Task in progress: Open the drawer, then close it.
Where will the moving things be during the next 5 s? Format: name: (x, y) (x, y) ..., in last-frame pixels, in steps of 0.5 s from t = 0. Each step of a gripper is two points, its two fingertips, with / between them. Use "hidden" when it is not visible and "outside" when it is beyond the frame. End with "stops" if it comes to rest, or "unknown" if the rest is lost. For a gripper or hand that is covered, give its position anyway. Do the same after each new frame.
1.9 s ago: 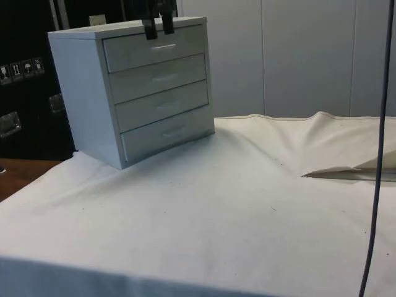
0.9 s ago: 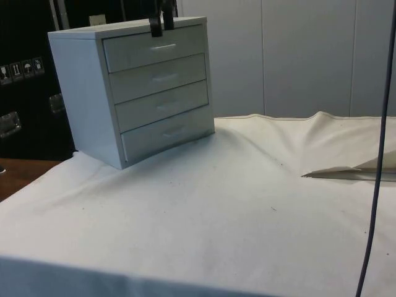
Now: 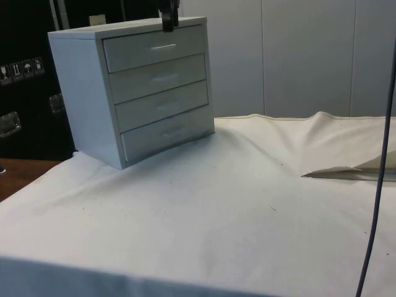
black two-finger gripper: (168, 31)/(174, 26) (174, 28)/(176, 24) (179, 30)/(176, 25) (181, 34)/(174, 29) (182, 37)/(172, 31) (182, 38)/(169, 31) (183, 39)/(166, 30) (181, 41)/(163, 30) (183, 43)/(162, 30) (183, 48)/(162, 34) (183, 54)/(161, 38)

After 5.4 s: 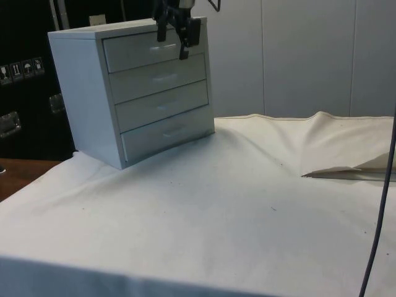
light grey drawer with handle: (155, 48) (155, 48) (155, 48) (155, 48) (155, 48) (155, 49) (159, 50) (162, 49) (166, 49) (171, 50) (175, 51)
black two-finger gripper: (183, 59)/(161, 41) (184, 61)/(162, 43) (184, 63)/(162, 45) (183, 64)/(161, 46) (182, 66)/(160, 47) (179, 67)/(162, 50) (171, 62)/(167, 58) (178, 60)/(174, 57) (184, 59)/(180, 56) (192, 61)/(188, 58) (201, 63)/(197, 60)

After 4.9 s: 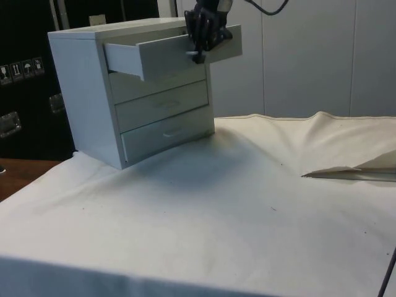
light grey drawer with handle: (174, 51) (178, 52) (179, 53) (178, 57) (178, 61) (177, 64) stops
black two-finger gripper: (199, 63)/(196, 60) (207, 65)/(204, 62) (208, 67)/(205, 63) (217, 71)/(204, 60) (226, 75)/(204, 56) (235, 79)/(204, 54) (240, 82)/(208, 57) (241, 87)/(208, 62) (240, 94)/(210, 71) (228, 90)/(209, 75) (216, 86)/(207, 79)

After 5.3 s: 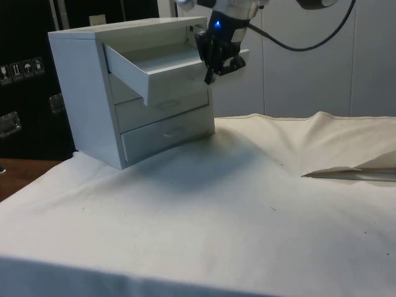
light grey drawer with handle: (177, 64) (177, 64) (177, 64) (176, 62) (174, 58) (170, 54) (166, 51) (161, 49) (157, 48) stops
black two-finger gripper: (209, 84)/(207, 82) (204, 78)/(202, 75) (201, 75)/(199, 72) (200, 71)/(197, 67) (196, 62)/(193, 59) (189, 57)/(186, 54) (182, 52)/(179, 49) (175, 47)/(172, 45) (168, 44)/(166, 42) (166, 44)/(163, 41) (170, 44)/(167, 42)

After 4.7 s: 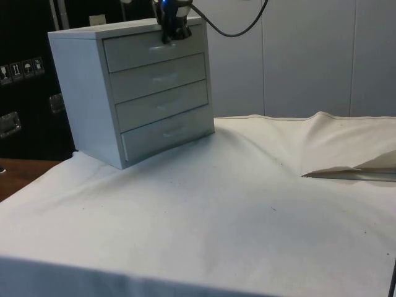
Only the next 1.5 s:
black two-finger gripper: (166, 44)/(163, 41) (173, 45)/(170, 42) (180, 46)/(177, 43) (185, 46)/(183, 43)

